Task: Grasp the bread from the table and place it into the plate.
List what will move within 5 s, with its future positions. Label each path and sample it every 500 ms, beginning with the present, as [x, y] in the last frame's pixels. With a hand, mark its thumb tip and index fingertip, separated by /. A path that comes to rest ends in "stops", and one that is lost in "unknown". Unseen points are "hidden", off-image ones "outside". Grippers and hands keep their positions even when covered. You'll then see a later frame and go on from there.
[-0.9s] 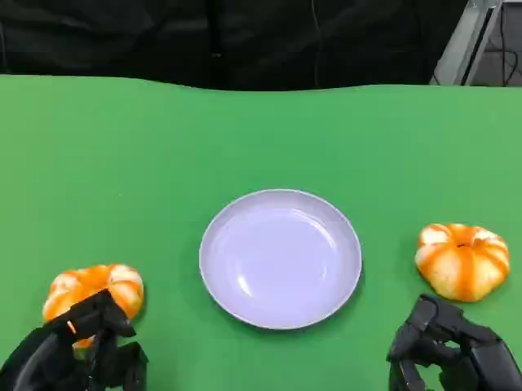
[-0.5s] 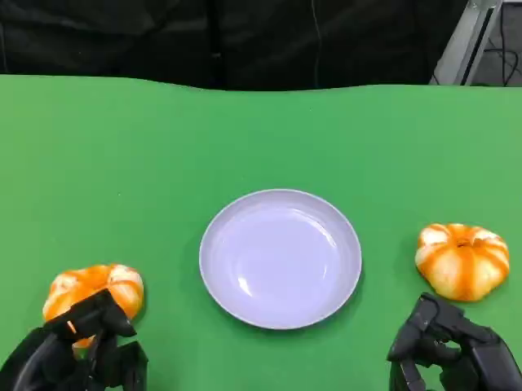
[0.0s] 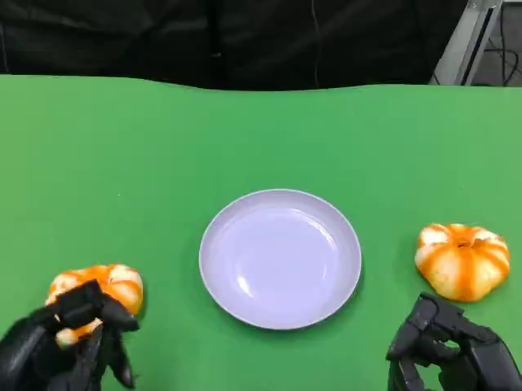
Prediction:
orange striped bread roll: [94, 305] [94, 305] [94, 305] [94, 305] [95, 304] [96, 303] [100, 298] [102, 281] [137, 241] [205, 213] [242, 218]
left robot hand: [103, 327]/[135, 326] [108, 354]/[122, 268] [106, 357]/[119, 268] [104, 360]/[116, 268] [99, 348]/[110, 266] [102, 343]/[110, 267] [110, 333]/[111, 271] [116, 313]/[109, 258] [149, 275]/[139, 218] [215, 246]/[209, 188] [248, 252]/[247, 195]

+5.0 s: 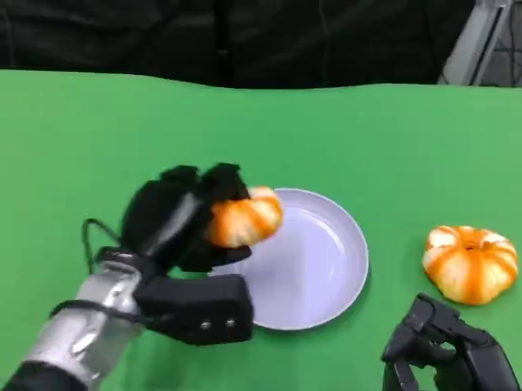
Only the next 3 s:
orange striped bread roll: [242, 218] [285, 254] [282, 258] stops
left robot hand: [248, 252]/[247, 195] [286, 283]/[295, 233] [285, 290]/[296, 208] [263, 274]/[283, 214] [228, 242]/[261, 240] [165, 288]/[195, 287] [101, 334]/[128, 334]

